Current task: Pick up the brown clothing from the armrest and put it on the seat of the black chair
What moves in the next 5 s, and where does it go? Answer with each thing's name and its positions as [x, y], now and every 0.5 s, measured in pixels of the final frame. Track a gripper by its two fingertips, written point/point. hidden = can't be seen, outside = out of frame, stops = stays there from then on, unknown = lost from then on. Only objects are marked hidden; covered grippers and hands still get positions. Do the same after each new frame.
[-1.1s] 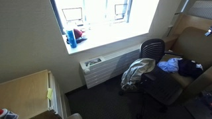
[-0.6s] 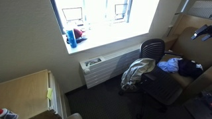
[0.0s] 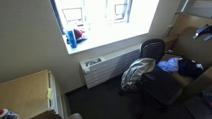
gripper: [204, 40]/[194, 38] [193, 55]/[185, 51] [182, 55]/[176, 50] [174, 63]/[167, 60] [167, 69]/[160, 67] [159, 59]/[153, 56] [158, 58]/[152, 55] [160, 66]/[154, 64] [160, 66]/[153, 64] [159, 67]/[152, 65] [153, 64]/[151, 63]

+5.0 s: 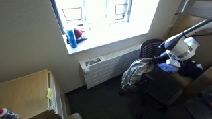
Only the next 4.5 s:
khaki brown clothing: [136, 72] [136, 71] [139, 64] [155, 44] [171, 23] [187, 32] [176, 40] [161, 58] [160, 65] [155, 72]
gripper: [153, 64]/[151, 63] [151, 64]/[151, 64] [153, 44]/[153, 44] [166, 10]/[166, 9] outside outside outside [174, 31]/[174, 31] [171, 40]/[171, 39] [170, 42]/[169, 39]

